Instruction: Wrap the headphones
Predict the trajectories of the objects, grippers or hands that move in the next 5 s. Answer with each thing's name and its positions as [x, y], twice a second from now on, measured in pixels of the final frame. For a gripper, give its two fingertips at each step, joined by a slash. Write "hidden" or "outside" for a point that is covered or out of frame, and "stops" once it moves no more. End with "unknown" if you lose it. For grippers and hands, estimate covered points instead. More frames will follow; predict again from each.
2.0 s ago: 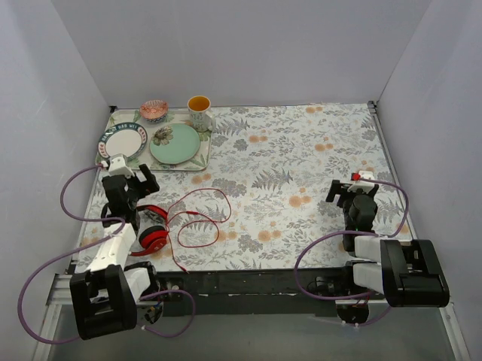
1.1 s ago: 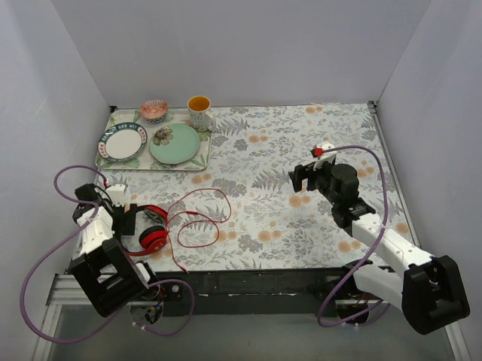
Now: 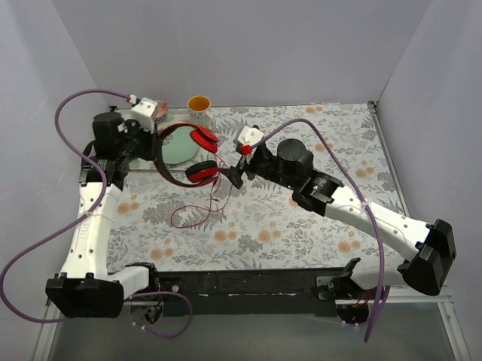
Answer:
red and black wired headphones: [188, 154] [215, 153] [215, 154] [214, 157] [219, 144] [216, 112] [214, 96] [193, 68] [192, 64] [193, 70] [194, 69]
robot's left gripper: [160, 141]/[163, 142] [187, 140]/[190, 141] [189, 141]/[192, 142] [186, 147]/[196, 151] [194, 140]/[197, 141] [190, 100]/[193, 100] [192, 96]/[195, 96] [170, 70]/[173, 69] [170, 65]/[172, 64] [171, 75]/[173, 75] [170, 74]/[173, 73]
robot's right gripper: [218, 167]/[233, 141] [219, 145]/[241, 123] [233, 142]/[241, 133] [235, 143]/[242, 134] [230, 150]/[247, 124] [250, 166]/[269, 143] [255, 158]/[269, 146] [251, 169]/[263, 157] [249, 183]/[261, 168] [227, 157]/[242, 135] [227, 162]/[227, 162]

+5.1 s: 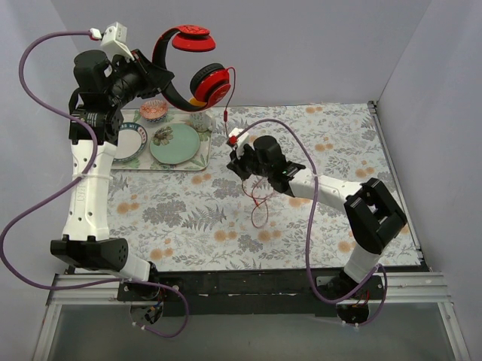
red and black wired headphones: [194, 68] [202, 95] [213, 142] [221, 160] [222, 165] [242, 193] [247, 206] [254, 191] [261, 132] [260, 91] [253, 77]
robot's left gripper: [170, 74]/[173, 73] [181, 109]/[184, 109] [183, 125]/[186, 126] [200, 135]/[203, 137] [199, 140]/[202, 142] [228, 164]/[230, 166] [241, 178]/[242, 181] [247, 161]/[248, 164] [238, 101]/[241, 103] [227, 74]/[230, 76] [219, 63]/[223, 64]
robot's right gripper: [227, 166]/[227, 166] [200, 190]/[200, 190] [256, 169]/[256, 169] [258, 149]/[258, 149] [253, 140]/[253, 140] [252, 113]/[252, 113] [272, 98]/[272, 98] [282, 122]/[282, 122] [246, 139]/[249, 134] [240, 159]/[248, 151] [248, 159]/[249, 158]

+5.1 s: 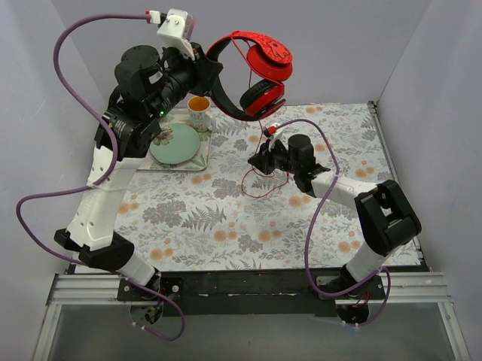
red and black wired headphones: [252, 75] [210, 55] [210, 89] [229, 127] [248, 158] [259, 132] [267, 105] [240, 73] [212, 90] [228, 140] [253, 156]
robot's left gripper: [217, 62]/[221, 63] [181, 56]/[185, 56] [171, 84]/[175, 85] [213, 126]/[215, 129] [226, 135]/[228, 138] [242, 108]/[245, 110] [238, 87]/[242, 89] [201, 56]/[205, 57] [179, 85]/[182, 85] [208, 119]/[210, 121] [230, 139]/[232, 142]
robot's right gripper: [248, 159]/[249, 159] [237, 187]/[237, 187] [238, 187]/[238, 187] [272, 113]/[272, 113] [273, 109]/[273, 109] [248, 146]/[250, 141] [248, 164]/[251, 159] [246, 183]/[246, 183] [230, 202]/[230, 202] [253, 136]/[253, 136] [289, 99]/[289, 99]

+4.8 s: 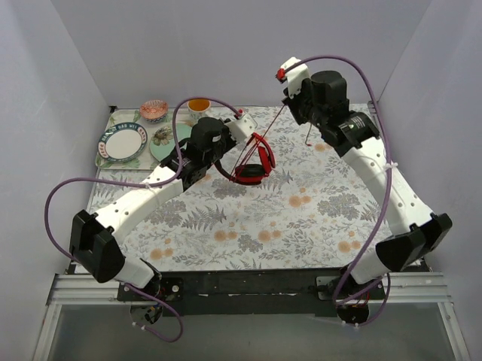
red and black wired headphones: [247, 159] [263, 149] [274, 135] [273, 126] [270, 119] [267, 115] [236, 112] [225, 173] [228, 193] [229, 197] [226, 203]
robot's left gripper: [223, 132]/[226, 134] [244, 134]/[247, 136] [248, 115]/[251, 117] [246, 106]/[249, 108] [240, 99]/[244, 101] [236, 102]/[239, 104] [203, 94]/[206, 94] [206, 156]/[209, 158] [211, 176]/[213, 178] [209, 180]/[214, 187] [208, 173]/[217, 182]
robot's right gripper: [291, 102]/[291, 102] [270, 122]/[271, 121] [254, 150]/[257, 146] [259, 158]/[264, 154] [266, 157]/[266, 157] [290, 149]/[290, 149] [241, 173]/[241, 173] [241, 188]/[241, 188] [241, 184]/[243, 182] [247, 184]/[248, 181] [240, 188]/[252, 172]

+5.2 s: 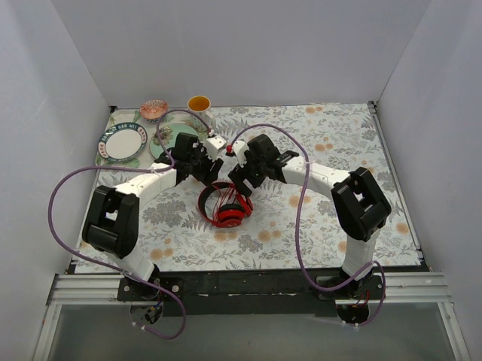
robot's left gripper: [208, 169]/[218, 178] [203, 157]/[216, 165] [166, 192]/[179, 208] [168, 215]/[173, 225] [174, 209]/[174, 210] [177, 190]/[181, 199] [157, 202]/[166, 217] [167, 208]/[170, 223] [171, 217]/[172, 222] [172, 219]/[172, 221] [185, 201]/[185, 203]
robot's right gripper: [239, 191]/[250, 175] [235, 183]/[248, 167] [237, 179]/[250, 162] [238, 186]/[250, 168] [239, 191]/[250, 176] [239, 198]/[248, 187] [212, 193]/[222, 174] [233, 199]/[243, 181] [242, 198]/[253, 184] [242, 199]/[252, 186] [234, 201]/[244, 189]

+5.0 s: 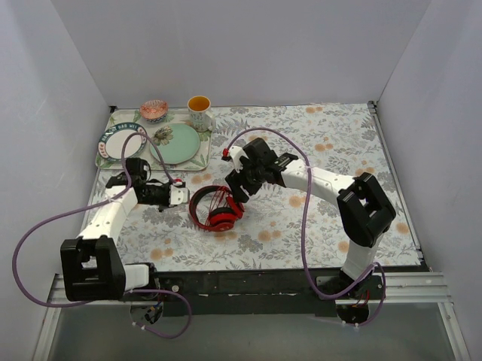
robot's left gripper: [189, 200]/[189, 202] [212, 200]/[211, 202] [217, 196]/[217, 198] [218, 198]/[218, 200] [220, 197]/[220, 199] [223, 196]/[222, 198] [222, 197]/[221, 199] [217, 198]/[217, 200] [218, 196]/[218, 198] [220, 197]/[220, 199] [223, 194]/[223, 196]

